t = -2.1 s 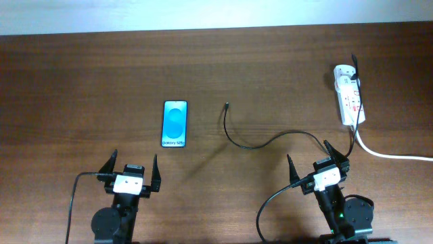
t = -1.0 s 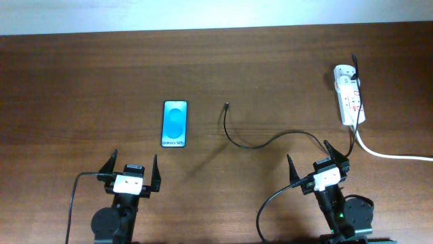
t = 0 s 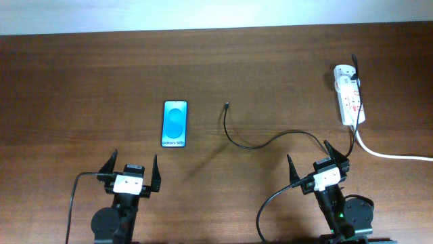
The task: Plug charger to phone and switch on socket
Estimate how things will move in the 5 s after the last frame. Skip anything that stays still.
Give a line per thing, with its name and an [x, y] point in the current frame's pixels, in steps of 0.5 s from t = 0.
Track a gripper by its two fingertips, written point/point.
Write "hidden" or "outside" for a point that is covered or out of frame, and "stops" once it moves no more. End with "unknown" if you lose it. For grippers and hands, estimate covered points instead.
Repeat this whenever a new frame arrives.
robot's left gripper: [117, 152]/[154, 156] [117, 152]/[154, 156] [115, 152]/[152, 156] [113, 148]/[151, 151] [104, 122]/[145, 127] [146, 78]/[179, 88] [155, 86]/[186, 87] [161, 102]/[191, 98] [162, 113]/[191, 110] [162, 118]/[191, 119] [161, 122]/[190, 122]

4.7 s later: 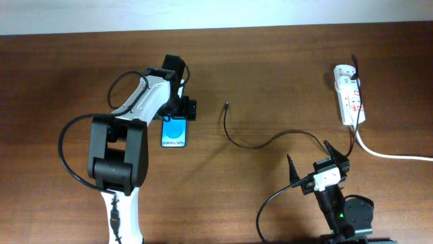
blue-screen smartphone: [175, 123] [175, 123] [175, 123] [174, 123] [181, 123] [191, 119] [200, 110] [209, 101] [209, 104] [211, 106] [214, 106]
robot's left gripper: [162, 119]/[190, 119] [164, 123]/[188, 123] [165, 123]/[187, 123] [164, 121]/[186, 121] [172, 123]/[194, 117] [185, 127]/[200, 110] [203, 122]/[212, 99] [210, 112]/[216, 88] [205, 112]/[211, 89] [213, 118]/[220, 95] [216, 118]/[223, 95]
robot's right gripper: [290, 155]/[324, 142] [290, 155]/[324, 142] [290, 155]/[324, 142] [290, 155]/[324, 142] [290, 155]/[324, 142] [290, 155]/[324, 142] [288, 155]/[323, 141] [279, 130]/[311, 112] [253, 88]/[268, 83] [224, 101]/[240, 104] [220, 105]/[235, 109]

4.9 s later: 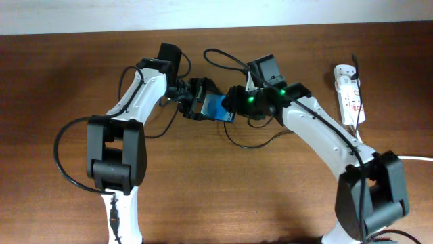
blue-screen smartphone: [214, 106] [214, 106] [215, 106] [217, 103] [229, 84] [241, 66] [245, 56] [240, 58] [235, 61] [235, 59] [236, 56]
robot's left gripper: [215, 118]/[222, 95] [217, 118]/[224, 95] [217, 118]/[224, 95] [220, 117]/[226, 94] [219, 120]/[228, 89] [229, 74]/[236, 53] [226, 63]/[231, 43] [226, 63]/[230, 40] [232, 60]/[237, 39] [237, 51]/[241, 35] [239, 45]/[240, 39]
robot's right gripper: [223, 104]/[238, 108] [219, 107]/[229, 109] [222, 107]/[225, 107] [228, 104]/[228, 104] [234, 100]/[234, 100] [253, 74]/[253, 74] [269, 48]/[269, 48] [270, 52]/[271, 52] [239, 61]/[240, 61] stops

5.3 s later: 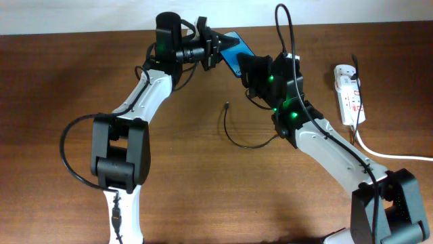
blue-screen smartphone: [237, 54] [237, 55] [221, 49] [172, 45] [173, 52] [173, 52] [175, 52] [176, 53] [181, 55] [189, 54] [188, 53]
black charger cable: [302, 132] [302, 132] [302, 132] [302, 132] [302, 132] [302, 132] [301, 132] [301, 131] [292, 127] [278, 128] [278, 127]
robot's left gripper: [239, 43]/[239, 41] [239, 42]/[239, 41] [218, 37]/[218, 36] [173, 34]/[172, 33] [174, 39]/[174, 38] [174, 39]/[174, 38] [179, 40]/[178, 39] [179, 40]/[178, 39] [181, 43]/[181, 42] [191, 39]/[191, 39] [188, 37]/[188, 36]
robot's right gripper: [238, 58]/[239, 61] [245, 55]/[249, 67] [280, 81]/[289, 89] [234, 103]/[242, 107] [225, 111]/[232, 113] [222, 113]/[228, 116] [223, 108]/[227, 110] [220, 113]/[220, 113] [207, 109]/[207, 109] [198, 97]/[198, 97] [198, 94]/[198, 94]

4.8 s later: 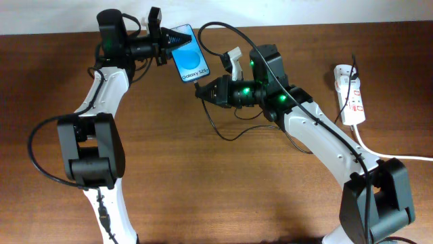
blue-screen smartphone: [189, 54] [188, 52] [187, 51] [188, 50] [189, 49] [190, 49] [192, 71] [193, 94] [196, 107] [200, 114] [201, 118]
black charger cable: [278, 127] [277, 127] [277, 127] [277, 127] [277, 127] [277, 127] [277, 131] [277, 134] [279, 137] [281, 140] [281, 142]
robot's left gripper: [191, 40]/[191, 39] [188, 38]/[187, 37] [191, 37]/[191, 36] [192, 36]/[192, 36] [192, 36]/[192, 35] [194, 35]/[194, 35] [201, 44]/[201, 44] [196, 88]/[196, 87] [203, 100]/[204, 100] [206, 108]/[208, 107] [203, 109]/[209, 106]
robot's right gripper: [198, 94]/[198, 94] [196, 91]/[196, 91] [196, 92]/[196, 92] [198, 91]/[198, 91] [199, 90]/[199, 90] [200, 87]/[200, 87] [247, 83]/[251, 86] [266, 93]/[274, 96] stops

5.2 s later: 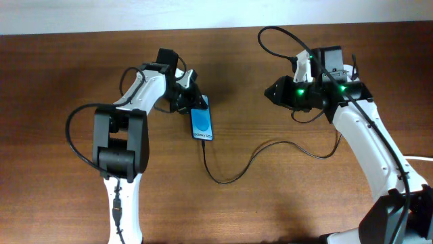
robot's left gripper: [201, 110]/[207, 108] [190, 110]/[199, 108] [190, 110]/[199, 108] [205, 106]/[210, 105] [193, 108]/[202, 106] [178, 80]/[187, 78] [119, 48]/[149, 39] [101, 52]/[134, 43] stops
robot's right gripper: [267, 93]/[274, 96] [266, 93]/[274, 96] [266, 93]/[274, 96] [266, 93]/[274, 96] [266, 93]/[274, 96] [281, 94]/[290, 98] [373, 80]/[386, 88] [390, 85]/[405, 96] [391, 87]/[406, 98] [392, 86]/[408, 100] [379, 90]/[397, 105]

